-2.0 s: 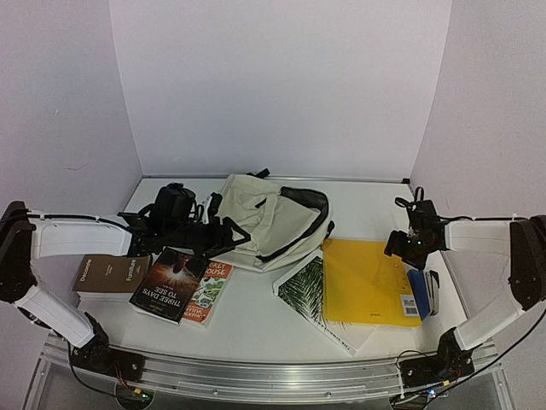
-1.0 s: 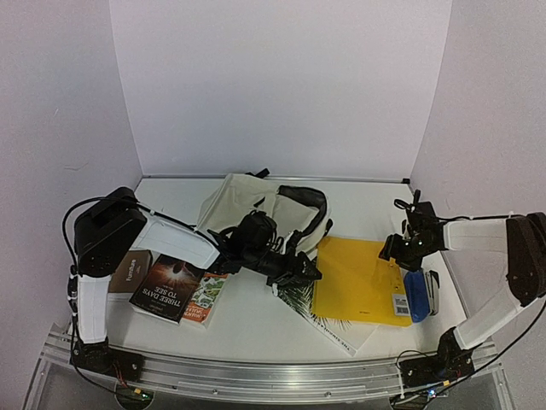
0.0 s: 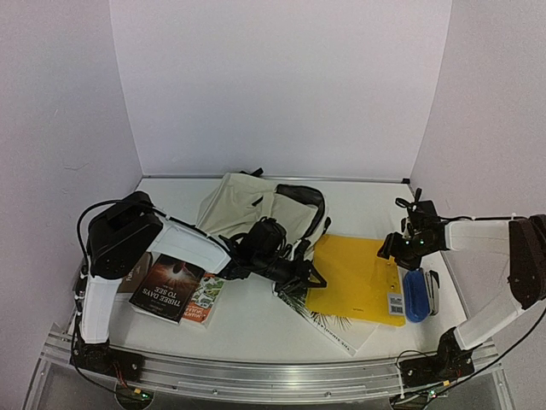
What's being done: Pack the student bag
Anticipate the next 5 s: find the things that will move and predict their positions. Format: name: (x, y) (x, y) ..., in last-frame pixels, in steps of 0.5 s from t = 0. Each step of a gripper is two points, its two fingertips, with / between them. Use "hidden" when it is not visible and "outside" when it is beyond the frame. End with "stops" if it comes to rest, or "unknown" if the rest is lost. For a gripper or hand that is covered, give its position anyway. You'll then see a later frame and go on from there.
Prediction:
yellow folder: (355, 280) (359, 277) (349, 278) (327, 282) (306, 286) (294, 287) (299, 264) (306, 242) (339, 217) (373, 191) (381, 191)
robot's left gripper: (318, 290)/(326, 285) (328, 286)/(328, 286) (316, 276)/(316, 276) (272, 273)/(272, 273) (252, 281)/(252, 281) (245, 275)/(245, 275) (244, 253)/(244, 254) (229, 215)/(243, 225) (236, 207)/(258, 212) (279, 220)/(302, 232) (285, 225)/(308, 241)
robot's right gripper: (379, 253)/(395, 261) (385, 245)/(402, 255) (396, 196)/(421, 210) (368, 207)/(385, 214) (333, 231)/(343, 233) (333, 240)/(334, 241) (337, 237)/(337, 237) (345, 211)/(345, 211) (388, 162)/(388, 162) (401, 167)/(401, 167) (405, 175)/(405, 175)

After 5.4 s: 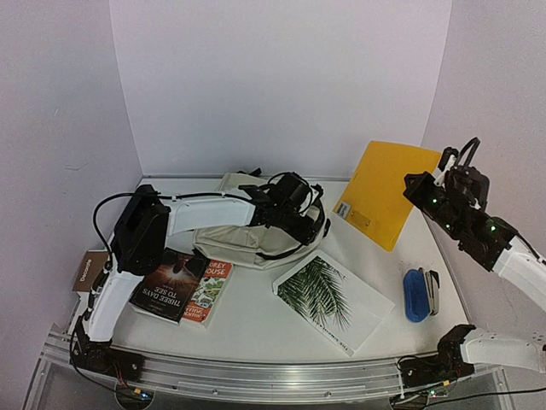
yellow folder: (385, 193) (386, 193) (353, 202) (329, 215) (329, 228) (323, 231) (316, 227) (309, 225) (288, 223) (277, 220) (277, 222)
robot's left gripper: (293, 219)/(315, 235) (297, 227)/(297, 228) (271, 179)/(272, 179) (267, 195)/(268, 195) (270, 194)/(271, 195) (276, 200)/(276, 200) (275, 202)/(275, 202) (275, 200)/(276, 200) stops
robot's right gripper: (408, 177)/(408, 177) (413, 178)/(413, 178) (377, 167)/(377, 167) (366, 200)/(366, 200) (368, 219)/(368, 219) (359, 220)/(359, 220) (349, 209)/(349, 209) (339, 212)/(339, 212) (314, 210)/(314, 210) (300, 205)/(305, 210) (310, 212)/(323, 222)

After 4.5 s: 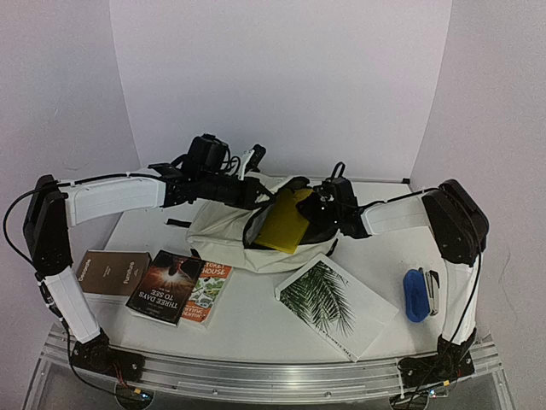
yellow folder: (277, 220) (277, 222) (275, 223) (271, 222) (268, 221) (267, 222) (266, 222) (266, 222) (266, 222) (267, 222) (273, 203)
cream backpack: (260, 224) (260, 224) (259, 224) (256, 224) (253, 225) (252, 225) (252, 224) (252, 224) (252, 224) (252, 224) (270, 205)
robot's left gripper: (275, 201)/(275, 201) (272, 198)/(273, 198) (272, 198)/(273, 198) (271, 198)/(272, 198) (270, 201)/(271, 201) (268, 199)/(268, 199) (261, 195)/(262, 195) (261, 196)/(261, 196) (259, 195)/(260, 195) (254, 194)/(255, 194) (229, 174)/(229, 173)
robot's right gripper: (300, 205)/(305, 210) (310, 212)/(323, 222) (302, 220)/(311, 227) (305, 227)/(306, 227) (296, 219)/(296, 219) (293, 224)/(297, 227) (293, 202)/(307, 211) (303, 226)/(317, 234) (302, 235)/(314, 241) (305, 239)/(306, 239) (335, 179)/(335, 179)

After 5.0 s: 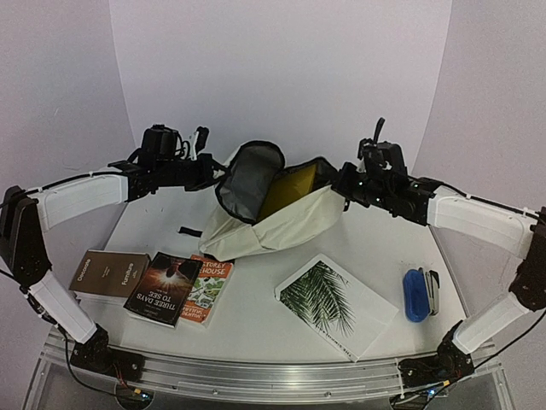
yellow folder: (273, 203) (288, 220) (289, 223) stops
cream backpack: (270, 205) (282, 224) (282, 227) stops
robot's left gripper: (229, 174)/(229, 173) (238, 203)/(239, 203) (239, 224)/(241, 223) (223, 222)/(240, 215) (190, 219)/(213, 207) (155, 244)/(175, 229) (158, 282)/(183, 279) (155, 308)/(184, 314) (151, 310)/(182, 319) (153, 314)/(177, 324) (165, 309)/(170, 312)
robot's right gripper: (335, 179)/(335, 179) (355, 211)/(355, 211) (351, 221)/(355, 223) (347, 203)/(368, 213) (336, 194)/(356, 207) (279, 228)/(296, 239) (245, 258)/(263, 268) (260, 241)/(280, 252) (268, 233)/(288, 245) (272, 232)/(292, 245) (277, 230)/(297, 243)

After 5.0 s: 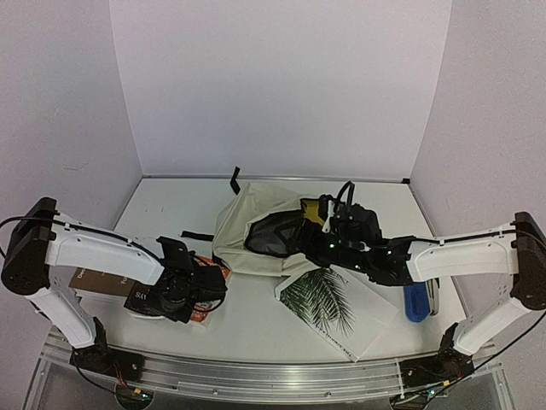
dark Three Days to See book: (165, 285) (180, 263) (202, 253) (217, 256) (222, 260) (225, 265) (232, 256) (238, 244) (244, 224) (249, 214) (257, 213)
robot's left gripper: (165, 308)/(170, 310) (177, 285)/(180, 286) (202, 280)/(205, 281) (217, 284)/(220, 285) (226, 287)/(229, 288) (229, 281)/(247, 288) (192, 264)/(217, 259) (197, 237)/(220, 228) (219, 212)/(225, 205) (227, 205)/(227, 204) (231, 206)/(231, 206)
robot's right gripper: (277, 230)/(298, 243) (271, 227)/(292, 242) (246, 228)/(266, 245) (232, 235)/(251, 250) (227, 250)/(241, 260) (235, 263)/(239, 265) (240, 268)/(241, 269) (251, 225)/(252, 225) (266, 206)/(266, 206) (266, 208)/(267, 209) (257, 206)/(258, 207)

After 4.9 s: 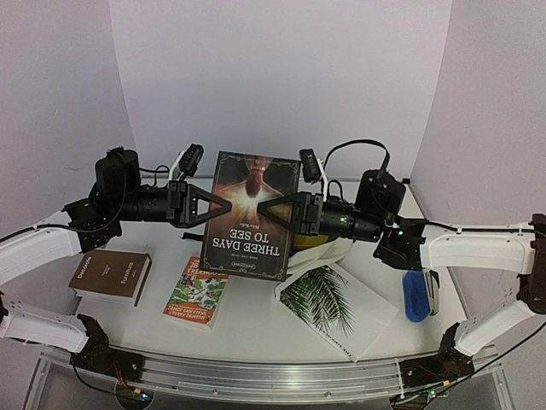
dark Three Days to See book: (251, 215) (276, 206) (331, 196) (346, 196) (352, 197) (350, 202) (339, 206) (325, 211) (307, 218) (295, 221) (295, 221)
robot's left gripper: (231, 208)/(231, 207) (224, 213)/(233, 207) (230, 227)/(254, 222) (235, 226)/(259, 221) (250, 232)/(266, 227) (262, 224)/(263, 223) (262, 187)/(262, 186) (263, 187)/(263, 187) (266, 188)/(266, 188) (271, 193)/(272, 193) (268, 194)/(269, 194)
robot's right gripper: (258, 209)/(260, 210) (268, 206)/(269, 206) (341, 187)/(342, 189) (359, 188)/(360, 189) (361, 189)/(362, 190) (360, 190)/(361, 192) (348, 199)/(350, 200) (330, 201)/(331, 202) (326, 213)/(327, 215) (294, 218)/(298, 222) (303, 211)/(319, 223)

